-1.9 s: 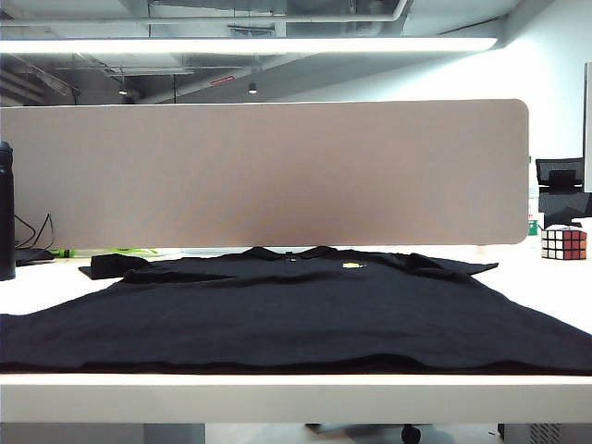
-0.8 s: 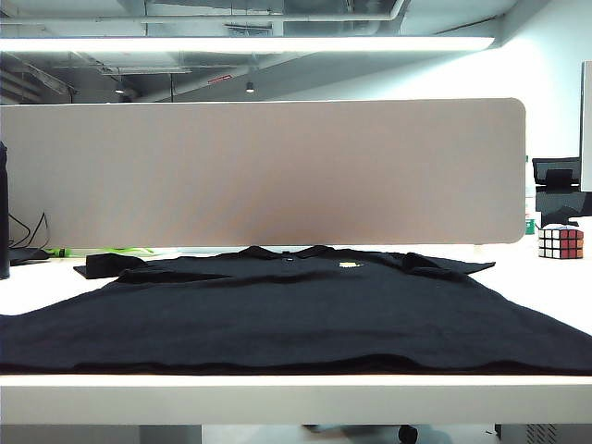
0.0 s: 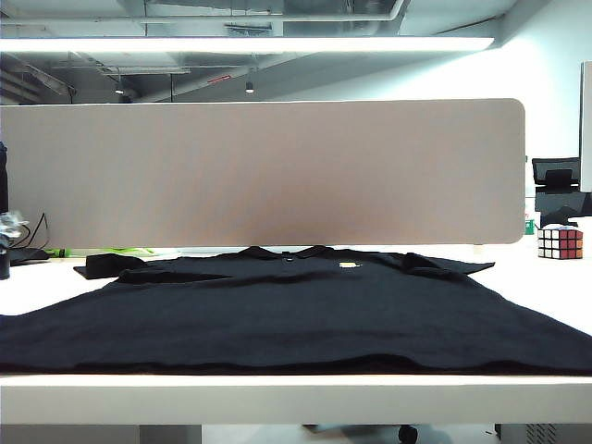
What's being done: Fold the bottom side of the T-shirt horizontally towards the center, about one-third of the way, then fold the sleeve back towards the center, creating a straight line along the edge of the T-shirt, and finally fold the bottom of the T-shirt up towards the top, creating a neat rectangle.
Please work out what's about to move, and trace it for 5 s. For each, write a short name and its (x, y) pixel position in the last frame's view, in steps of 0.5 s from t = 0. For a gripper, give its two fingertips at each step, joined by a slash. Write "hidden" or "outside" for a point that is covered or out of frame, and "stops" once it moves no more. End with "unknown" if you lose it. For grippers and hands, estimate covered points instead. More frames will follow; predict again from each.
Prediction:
black T-shirt: (294, 316) (294, 316) (294, 316) (294, 316) (294, 316) (294, 315) (295, 314) (294, 281) (291, 233) (290, 219) (288, 219)
robot's left gripper: outside/(5, 247) outside outside outside outside/(2, 340) outside/(10, 341) (1, 358)/(6, 353) (54, 220)/(57, 217) (44, 158)/(47, 154) (19, 116)/(23, 113) (62, 151)/(65, 147)
robot's right gripper: outside (589, 298)/outside outside outside (588, 335)/outside (568, 357)/(581, 369) (567, 355)/(569, 357) (525, 272)/(527, 273) (527, 154)/(529, 155) (550, 112)/(552, 114) (489, 141)/(490, 142)

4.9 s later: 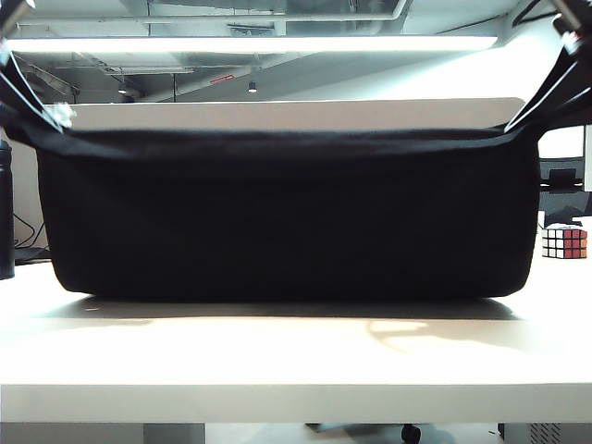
black T-shirt: (289, 214) (286, 236) (284, 258) (283, 267) (285, 268) (290, 274) stops
robot's left gripper: (55, 138)/(58, 135) (84, 184)/(87, 181) (120, 209)/(123, 206) (126, 237)/(129, 235) (131, 245)/(134, 242) (130, 248)/(134, 246) (76, 223)/(114, 202) (53, 220)/(92, 195) (56, 239)/(93, 211) (60, 268)/(98, 242) (67, 268)/(107, 246)
robot's right gripper: (508, 134)/(509, 135) (444, 151)/(446, 152) (443, 213)/(444, 214) (447, 225)/(448, 225) (441, 231)/(442, 232) (436, 239)/(437, 240) (433, 200)/(473, 225) (437, 186)/(475, 218) (482, 213)/(519, 251) (485, 238)/(524, 275) (481, 235)/(518, 268)

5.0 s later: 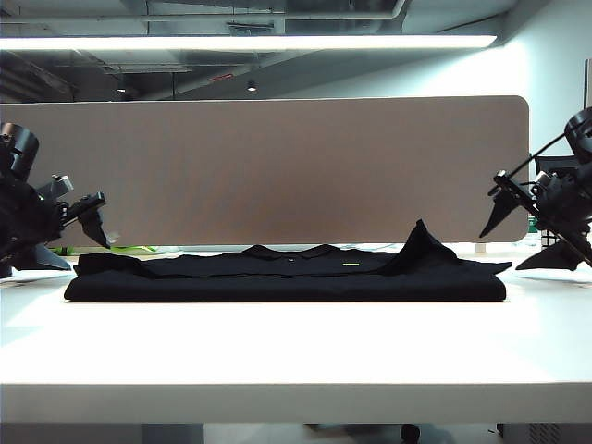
robot's left gripper: (68, 267)/(108, 246) (72, 273)/(110, 251) (75, 273)/(111, 250) (89, 273)/(105, 263) (91, 272)/(94, 270) (105, 230)/(108, 228) (170, 216)/(172, 214) (218, 224)/(220, 222) (256, 261)/(258, 260) (233, 255)/(266, 245) (131, 246)/(166, 223)
robot's right gripper: (481, 236)/(519, 269) (468, 241)/(506, 271) (456, 248)/(485, 272) (464, 255)/(469, 260) (463, 255)/(465, 257) (456, 247)/(457, 248) (423, 202)/(423, 202) (333, 197)/(334, 198) (330, 243)/(331, 244) (308, 224)/(341, 254) (366, 179)/(402, 208)

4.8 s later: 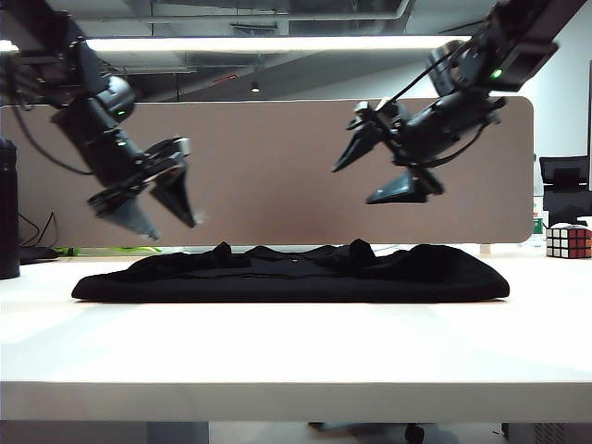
robot's left gripper: (159, 239)/(194, 226) (92, 250)/(122, 227) (58, 261)/(87, 236) (49, 297)/(80, 270) (49, 293)/(80, 266) (44, 288)/(77, 263) (72, 305)/(101, 279) (100, 304)/(128, 279) (102, 303)/(129, 277) (109, 296)/(126, 280) (110, 256)/(113, 252)
robot's right gripper: (333, 171)/(366, 202) (405, 166)/(444, 195) (437, 202)/(479, 243) (472, 218)/(511, 260) (477, 237)/(520, 291) (486, 241)/(531, 291) (478, 249)/(514, 297) (463, 246)/(491, 289) (478, 254)/(504, 293) (491, 274)/(495, 278) (494, 272)/(495, 274)

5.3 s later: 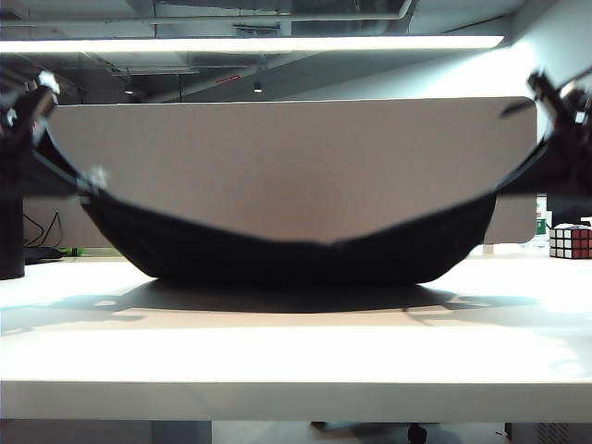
black T-shirt: (290, 252) (290, 212) (284, 203) (277, 221) (276, 235) (279, 250) (287, 263) stops
robot's left gripper: (91, 198)/(94, 194) (67, 156)/(70, 152) (81, 134)/(84, 131) (127, 142)/(129, 140) (158, 159)/(161, 157) (171, 201)/(174, 199) (171, 209)/(175, 206) (160, 215)/(182, 203) (120, 155)/(121, 153) (62, 125)/(65, 124) (3, 121)/(8, 120)
robot's right gripper: (496, 191)/(497, 192) (516, 83)/(517, 85) (496, 113)/(497, 115) (454, 151)/(455, 152) (437, 177)/(438, 177) (437, 219)/(438, 219) (444, 223)/(446, 224) (440, 215)/(469, 232) (471, 147)/(472, 148) (491, 112)/(491, 112) (527, 129)/(528, 129)

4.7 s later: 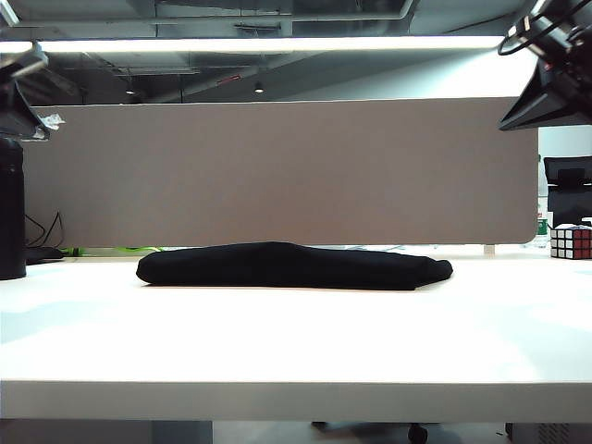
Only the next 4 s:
robot's left gripper: (41, 136)/(45, 134) outside outside outside outside outside outside outside outside
robot's right gripper: (504, 126)/(504, 126) (554, 143)/(555, 143) outside outside outside outside outside outside outside

